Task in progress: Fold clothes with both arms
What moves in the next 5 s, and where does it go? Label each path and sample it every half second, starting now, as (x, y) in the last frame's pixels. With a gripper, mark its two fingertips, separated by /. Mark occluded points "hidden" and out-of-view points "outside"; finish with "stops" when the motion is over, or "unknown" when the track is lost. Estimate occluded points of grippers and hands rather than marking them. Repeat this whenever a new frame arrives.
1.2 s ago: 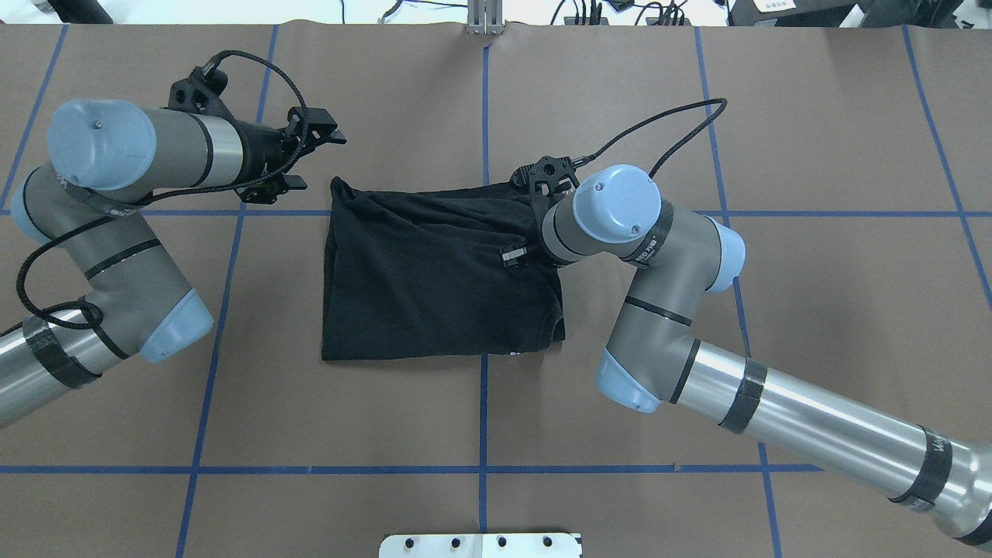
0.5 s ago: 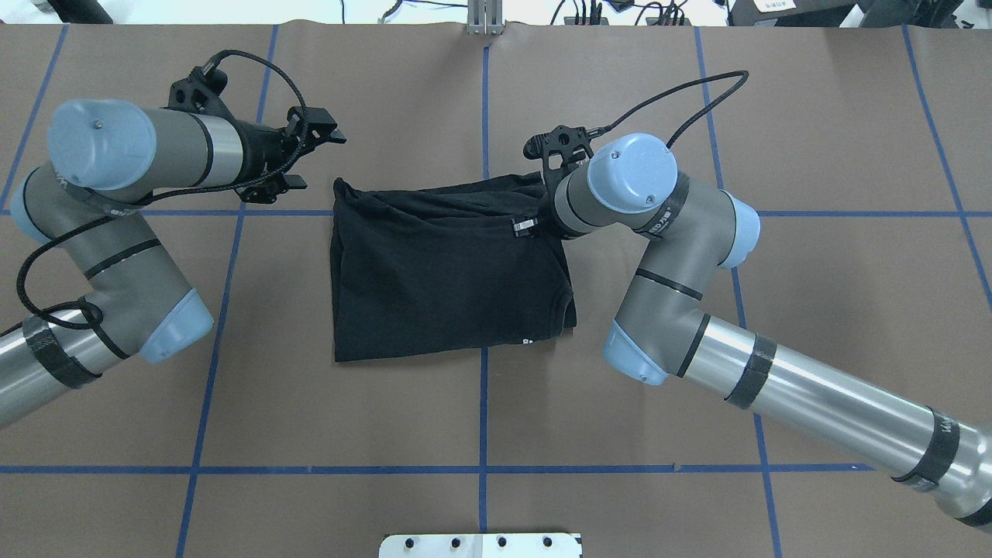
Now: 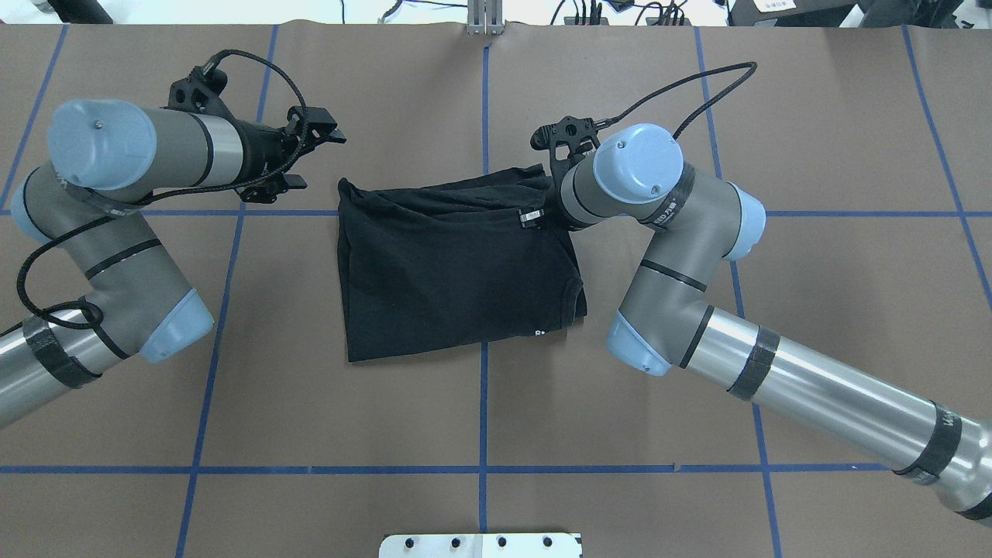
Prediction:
robot's left gripper: (305, 179)/(341, 138) (297, 164)/(336, 124) (219, 119)/(265, 96) (70, 95)/(126, 96) outside/(33, 116) outside outside outside outside outside outside
robot's right gripper: (541, 222)/(543, 222) (536, 186)/(578, 180) (640, 124)/(694, 118) (791, 136)/(849, 125) (900, 173)/(962, 165) (967, 194)/outside outside outside outside outside outside

